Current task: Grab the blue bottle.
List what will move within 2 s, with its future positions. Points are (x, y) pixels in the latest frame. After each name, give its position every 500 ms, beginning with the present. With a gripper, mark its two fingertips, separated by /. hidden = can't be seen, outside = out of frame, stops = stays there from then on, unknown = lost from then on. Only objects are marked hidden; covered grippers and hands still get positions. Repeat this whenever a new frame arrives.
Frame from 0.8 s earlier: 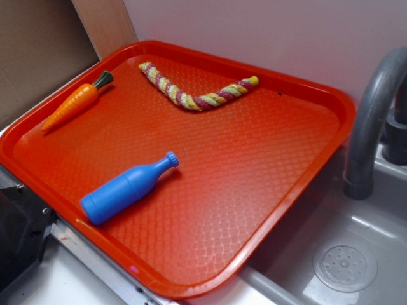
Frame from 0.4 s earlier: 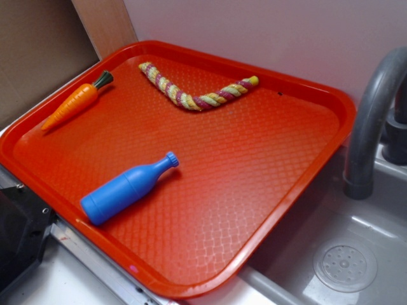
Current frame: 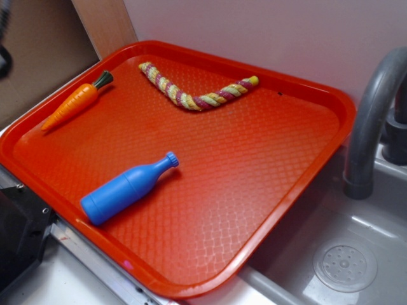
blue bottle: (127, 189) (128, 190) (131, 192) (133, 195) (136, 198)
robot's right gripper: outside/(6, 62) (54, 114)/(75, 143) (112, 162)/(126, 190) (136, 194)/(150, 226) (134, 196)/(146, 222)

